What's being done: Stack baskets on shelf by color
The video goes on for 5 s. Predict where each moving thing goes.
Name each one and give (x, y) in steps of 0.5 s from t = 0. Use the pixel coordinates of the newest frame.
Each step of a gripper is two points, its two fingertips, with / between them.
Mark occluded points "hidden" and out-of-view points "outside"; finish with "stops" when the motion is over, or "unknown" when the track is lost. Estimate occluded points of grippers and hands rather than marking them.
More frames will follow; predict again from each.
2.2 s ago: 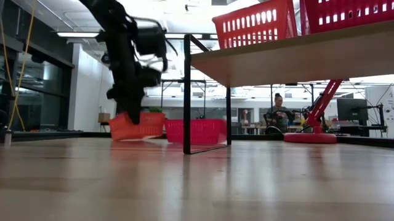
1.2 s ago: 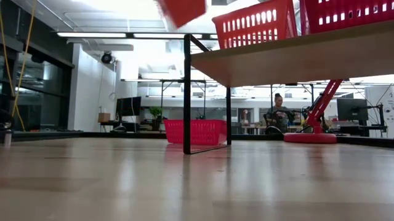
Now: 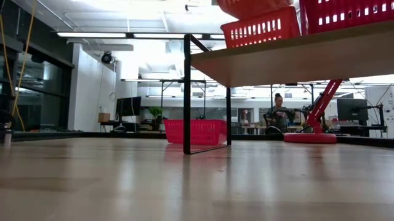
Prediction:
orange plastic basket: (255, 0) (261, 0) (256, 14) (256, 17) (257, 22) (257, 28) (257, 28) (257, 28) (254, 28) (250, 27) (246, 26)
orange plastic basket: (260, 31) (260, 31) (260, 31) (259, 30) (258, 30) (257, 30) (257, 30) (257, 30) (255, 30) (251, 29) (246, 28)
right gripper: outside outside (235, 12)/(238, 9) (236, 11)/(239, 9) (237, 11)/(240, 9) outside (235, 14)/(239, 10) (227, 23)/(232, 19) (224, 22)/(229, 19) (224, 16)/(229, 13) (224, 10)/(228, 7)

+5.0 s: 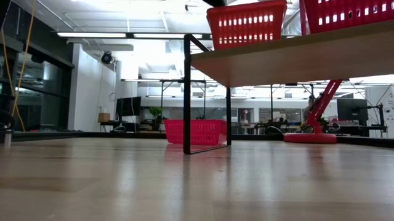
right gripper: (224, 10)/(228, 7) outside outside (190, 44)/(193, 41) (208, 55)/(213, 51) (211, 54)/(216, 51) (217, 52)/(223, 49) (223, 50)/(230, 47) outside outside outside
left gripper: outside outside (299, 33)/(303, 32) (281, 38)/(287, 34) (281, 41)/(288, 39) (282, 42)/(289, 40) (284, 41)/(291, 40) (286, 41)/(292, 39) (286, 36)/(293, 34) (287, 31)/(293, 28) (287, 28)/(293, 25)

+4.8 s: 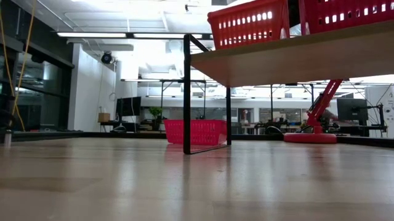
orange plastic basket: hidden hidden hidden hidden hidden hidden hidden (244, 2) (252, 9) (265, 12) (266, 12)

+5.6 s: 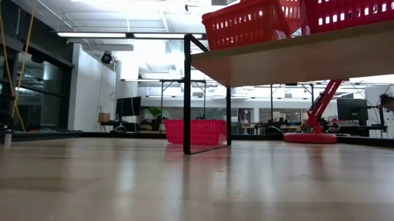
orange plastic basket: (267, 12) (267, 12) (266, 12) (266, 12) (252, 15) (242, 22) stops
right gripper: outside outside outside (164, 44)/(167, 40) (178, 48)/(181, 43) (188, 43)/(191, 39) (189, 41)/(191, 36) (198, 32)/(201, 28) (196, 23)/(199, 18) (194, 15)/(197, 10) (187, 41)/(192, 36)

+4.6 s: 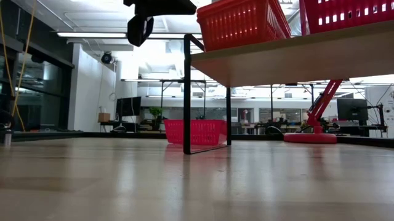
pink plastic basket: (195, 132) (195, 132) (195, 132) (193, 131) (182, 126) (170, 85) (171, 40) (182, 31) (186, 29) hidden hidden
right gripper: (194, 14)/(196, 8) (185, 48)/(191, 43) (176, 82)/(185, 78) (167, 110)/(178, 106) (161, 109)/(166, 107) (151, 68)/(154, 66) (149, 27)/(152, 25) (160, 20)/(163, 18) (166, 18)/(168, 17) outside outside

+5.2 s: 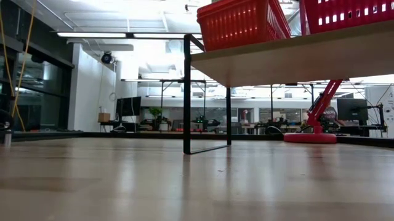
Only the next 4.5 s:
pink plastic basket: hidden hidden (348, 0) (349, 2) (351, 5) (352, 8) stops

